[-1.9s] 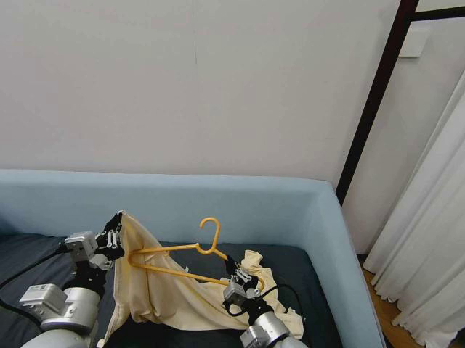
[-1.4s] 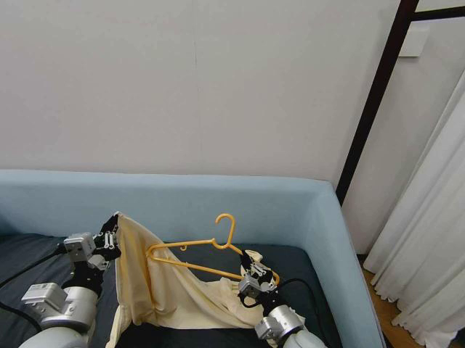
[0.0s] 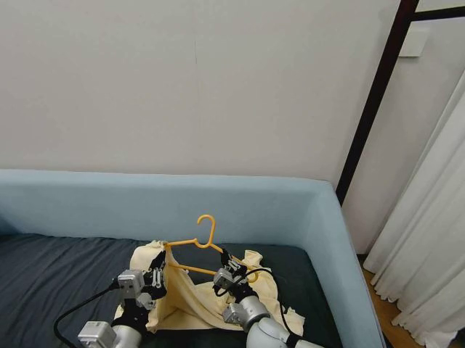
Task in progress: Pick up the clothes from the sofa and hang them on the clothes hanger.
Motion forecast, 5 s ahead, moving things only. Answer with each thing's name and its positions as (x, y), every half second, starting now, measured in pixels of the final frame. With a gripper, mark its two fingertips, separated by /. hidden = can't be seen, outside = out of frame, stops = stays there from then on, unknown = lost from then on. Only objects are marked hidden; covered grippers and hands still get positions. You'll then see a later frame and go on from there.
orange clothes hanger: (199, 254) (196, 252) (205, 251) (196, 254) (188, 238) (189, 219) (188, 217) (187, 219) (187, 219) (179, 226) (171, 233)
pale yellow shirt: (202, 297) (195, 290) (203, 291) (202, 293) (190, 281) (182, 267) (180, 266) (180, 269) (182, 270) (179, 277) (177, 284)
robot's left gripper: (162, 253)/(162, 253) (159, 270)/(159, 270) (148, 242)/(148, 242) (169, 247)/(169, 247) (184, 263)/(184, 263) (179, 272)/(180, 272) (194, 283)/(194, 283) (181, 275)/(186, 277) (152, 252)/(176, 261) (140, 219)/(166, 238) (146, 218)/(164, 241)
robot's right gripper: (223, 251)/(223, 252) (222, 257)/(221, 257) (237, 243)/(237, 244) (219, 250)/(218, 251) (213, 241)/(212, 242) (221, 217)/(220, 218) (223, 211)/(222, 212) (222, 214)/(221, 215) (222, 211)/(222, 211) (216, 220)/(215, 220) (207, 222)/(206, 223)

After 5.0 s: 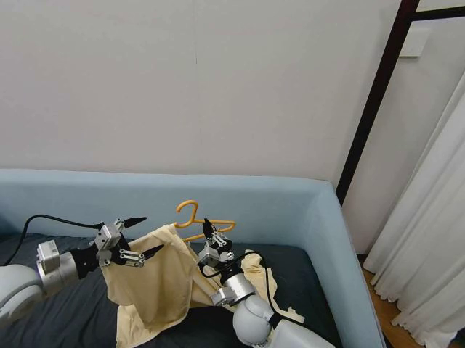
orange clothes hanger: (171, 233) (169, 234) (167, 237) (165, 237) (160, 237) (159, 241) (159, 243) (158, 244) (158, 246) (165, 251) (166, 256)
pale yellow shirt: (177, 284) (177, 286) (176, 288) (175, 289) (173, 289) (177, 291) (179, 293) (179, 294) (182, 294) (191, 287) (192, 278)
robot's left gripper: (146, 218)/(164, 241) (143, 238)/(150, 255) (149, 251)/(149, 253) (145, 253)/(146, 255) (138, 252)/(138, 252) (139, 258)/(140, 259) (138, 259)/(139, 259) (137, 260)/(137, 261) (136, 261)/(137, 262) (142, 265)/(142, 265) (141, 274)/(141, 275)
robot's right gripper: (207, 222)/(206, 223) (203, 221)/(202, 222) (199, 223)/(198, 224) (203, 221)/(200, 224) (220, 236)/(202, 248) (254, 269)/(233, 273) (255, 285)/(239, 292) (243, 298)/(237, 302) (238, 274)/(238, 274) (252, 226)/(252, 226) (253, 190)/(253, 190)

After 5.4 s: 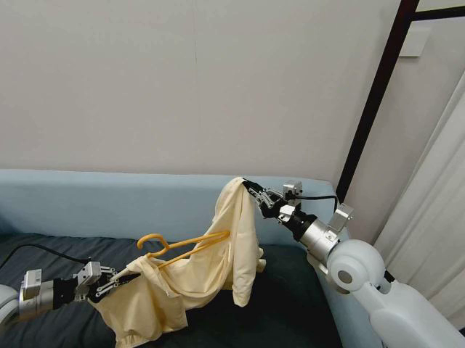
orange clothes hanger: (161, 260) (170, 265) (174, 252) (177, 237) (181, 224) (187, 227) (181, 224) (183, 229) (188, 230) (188, 248) (188, 268)
pale yellow shirt: (189, 271) (189, 274) (190, 270) (192, 264) (193, 260) (196, 261) (196, 260) (192, 265) (193, 269) (194, 283) (195, 300)
robot's left gripper: (137, 273)/(137, 274) (147, 282)/(147, 283) (170, 256)/(170, 257) (162, 248)/(163, 249) (161, 240)/(161, 240) (168, 246)/(169, 246) (162, 242)/(163, 242) (160, 246)/(160, 246) (158, 244)/(159, 244) (154, 262)/(153, 262) (153, 280)/(152, 280)
robot's right gripper: (245, 181)/(245, 181) (226, 184)/(225, 184) (200, 230)/(200, 230) (212, 254)/(211, 254) (204, 283)/(204, 283) (177, 290)/(177, 290) (188, 306)/(182, 326) (234, 214)/(215, 242) (268, 171)/(246, 196) (253, 205)/(238, 235) (241, 252)/(238, 289)

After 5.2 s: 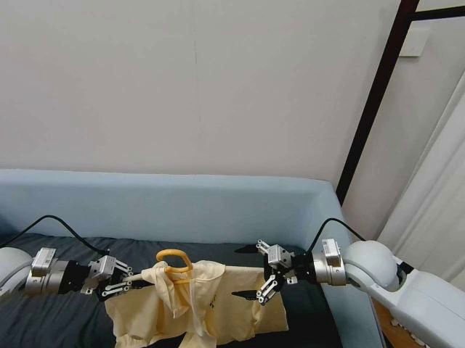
orange clothes hanger: (187, 275) (188, 277) (187, 281) (190, 274) (202, 244) (213, 220) (218, 210) (216, 216) (215, 219) stops
pale yellow shirt: (195, 305) (195, 306) (195, 309) (198, 305) (206, 288) (214, 271) (218, 263) (217, 268) (217, 269) stops
robot's left gripper: (154, 281)/(154, 282) (156, 284)/(156, 284) (154, 285)/(154, 286) (156, 261)/(155, 272) (152, 202)/(159, 229) (161, 218)/(180, 245) (157, 232)/(188, 248) (170, 235)/(193, 246) (177, 240)/(182, 242) (176, 223)/(176, 223) (187, 199)/(187, 199)
robot's right gripper: (237, 254)/(234, 291) (232, 268)/(232, 290) (232, 281)/(232, 284) (233, 278)/(233, 281) (242, 254)/(241, 257) (257, 235)/(257, 238) (259, 226)/(258, 228) (257, 231)/(257, 233) (257, 232)/(257, 235) (258, 233)/(257, 235) (252, 235)/(252, 237)

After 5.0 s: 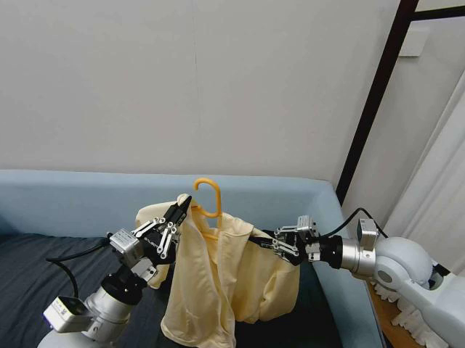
orange clothes hanger: (213, 220) (210, 214) (216, 200) (222, 190) (225, 186) (243, 174) (270, 162) (269, 167) (248, 187) (241, 191) (237, 195)
pale yellow shirt: (220, 271) (212, 267) (213, 258) (218, 252) (221, 250) (236, 242) (275, 239) (286, 248) (259, 253) (254, 255) (251, 257)
robot's left gripper: (187, 199)/(187, 199) (200, 226)/(200, 226) (186, 229)/(186, 229) (192, 240)/(192, 240) (196, 245)/(196, 245) (172, 230)/(185, 237) (146, 236)/(177, 246) (187, 231)/(211, 256) (208, 218)/(220, 249) (229, 214)/(237, 231) (235, 220)/(236, 224)
robot's right gripper: (252, 235)/(252, 237) (246, 232)/(245, 235) (256, 214)/(255, 216) (259, 207)/(259, 209) (261, 205)/(260, 206) (264, 197)/(262, 199) (297, 181)/(294, 182) (291, 190)/(289, 192) (271, 206)/(269, 207) (262, 210)/(260, 211) (261, 214)/(259, 215)

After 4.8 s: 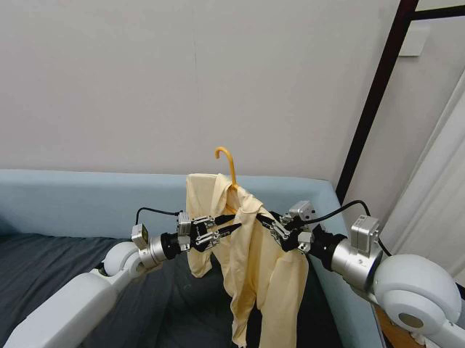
orange clothes hanger: (237, 194) (239, 195) (242, 192) (245, 189) (252, 177) (278, 160) (372, 104) (458, 66) (451, 87) (419, 87) (415, 48)
pale yellow shirt: (251, 257) (252, 256) (253, 254) (254, 252) (261, 247) (275, 239) (349, 212) (423, 189) (423, 190) (391, 181) (383, 150)
robot's left gripper: (235, 217)/(237, 225) (231, 217)/(231, 217) (210, 198)/(210, 198) (206, 197)/(206, 197) (216, 220)/(217, 221) (193, 216)/(203, 223) (167, 218)/(193, 230) (169, 219)/(195, 231) (169, 217)/(195, 230) (169, 221)/(194, 233) (169, 221)/(194, 233)
robot's right gripper: (260, 213)/(258, 214) (264, 213)/(262, 215) (268, 212)/(266, 213) (270, 207)/(268, 209) (274, 199)/(272, 200) (301, 182)/(298, 183) (412, 113)/(407, 113) outside outside (422, 103)/(419, 103) (421, 61)/(417, 62)

